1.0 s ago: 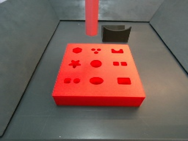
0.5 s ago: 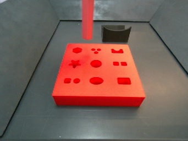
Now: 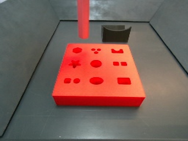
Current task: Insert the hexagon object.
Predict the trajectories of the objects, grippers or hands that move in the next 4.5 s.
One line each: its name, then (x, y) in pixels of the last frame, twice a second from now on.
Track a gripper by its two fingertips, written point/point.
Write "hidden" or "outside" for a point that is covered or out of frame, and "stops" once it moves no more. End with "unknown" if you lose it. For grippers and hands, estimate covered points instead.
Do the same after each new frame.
red hexagonal peg: (83, 11) (83, 15) (80, 20) (78, 24) (75, 28) (75, 33) (76, 39) (76, 42) stops
robot gripper: outside (73, 1)/(88, 1) (72, 6)/(86, 6) (70, 12)/(83, 13) (67, 16)/(80, 17) (68, 22)/(81, 24) (69, 29)/(81, 30) (70, 33)/(81, 34) (70, 32)/(82, 33) (69, 33)/(80, 35)

